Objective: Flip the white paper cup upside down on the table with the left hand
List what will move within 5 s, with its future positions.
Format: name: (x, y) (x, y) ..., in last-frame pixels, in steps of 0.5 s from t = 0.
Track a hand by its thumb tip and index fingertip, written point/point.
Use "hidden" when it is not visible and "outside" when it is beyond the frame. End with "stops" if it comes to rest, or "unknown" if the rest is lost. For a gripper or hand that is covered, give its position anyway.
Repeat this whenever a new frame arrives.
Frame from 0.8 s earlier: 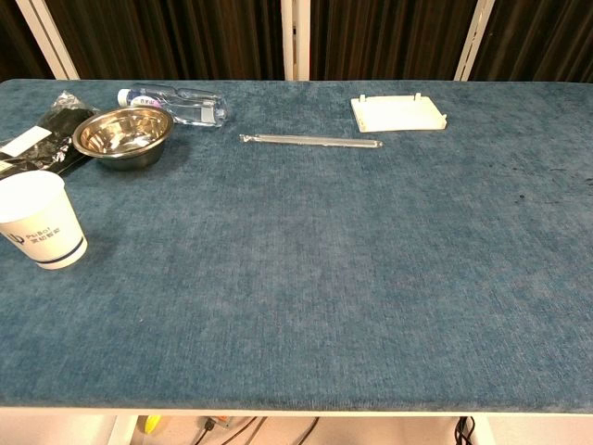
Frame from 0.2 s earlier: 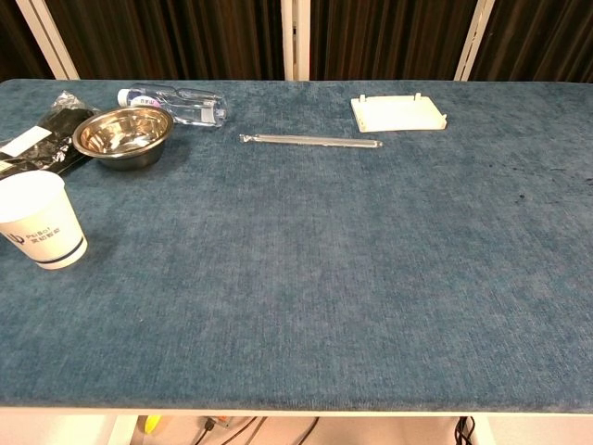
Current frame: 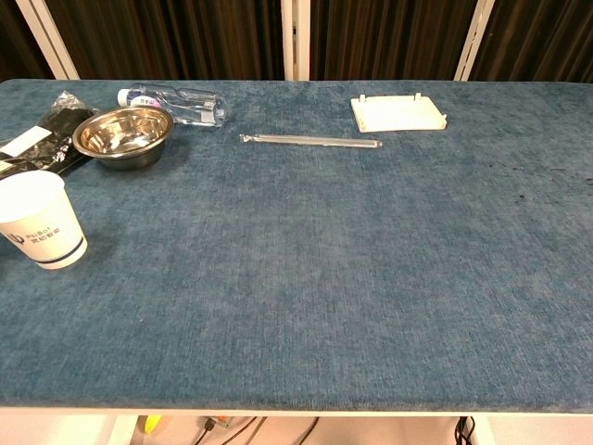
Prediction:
white paper cup: (39, 219) (39, 219) (39, 219) (38, 221) (59, 207) (144, 177) (194, 184) (198, 194) (199, 194) (201, 191) (201, 187)
left robot hand: outside outside (0, 248)/(79, 162) (4, 253)/(76, 182) (39, 235)/(87, 175) (133, 200)/(150, 140) (187, 206)/(191, 152) (188, 221)/(197, 135) (196, 234)/(229, 150) (208, 232)/(254, 177) (212, 219)/(250, 176)

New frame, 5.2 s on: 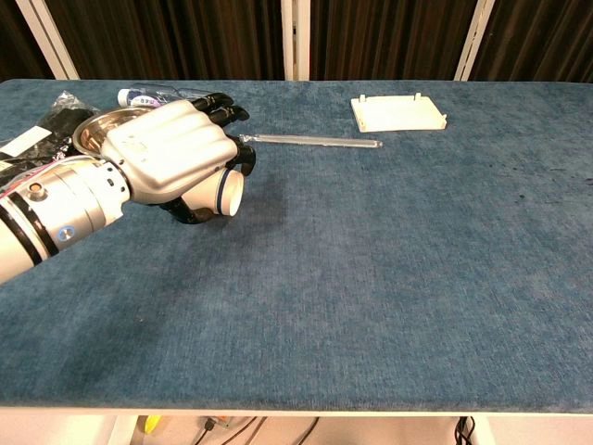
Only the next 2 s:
white paper cup: (200, 185) (222, 172) (167, 176) (132, 195) (134, 203)
left robot hand: (212, 214)/(246, 173) (240, 186)/(258, 133) (172, 174)/(182, 124) (134, 198)/(141, 141) (137, 210)/(142, 146)

